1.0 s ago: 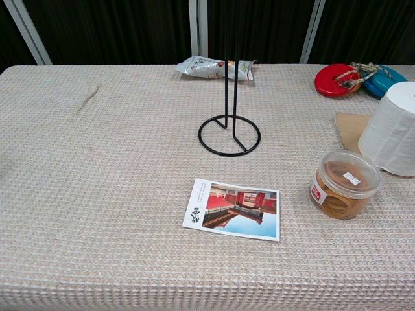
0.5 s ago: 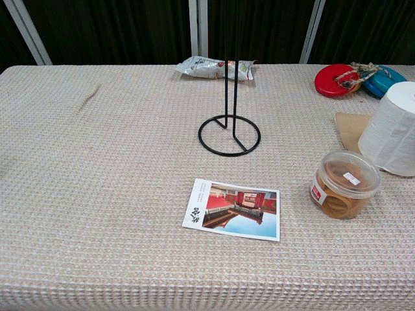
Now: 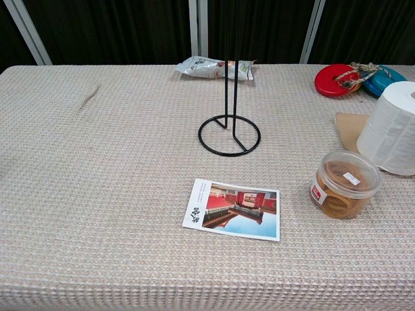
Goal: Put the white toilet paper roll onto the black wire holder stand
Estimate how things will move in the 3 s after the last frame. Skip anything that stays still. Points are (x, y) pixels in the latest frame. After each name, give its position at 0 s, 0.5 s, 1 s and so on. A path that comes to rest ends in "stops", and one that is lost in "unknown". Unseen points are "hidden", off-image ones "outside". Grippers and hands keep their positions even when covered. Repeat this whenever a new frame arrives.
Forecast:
white toilet paper roll: (399, 128) (396, 128) (409, 79) hidden hidden (236, 3) (234, 17)
robot's right hand: outside outside outside outside outside outside (232, 5)

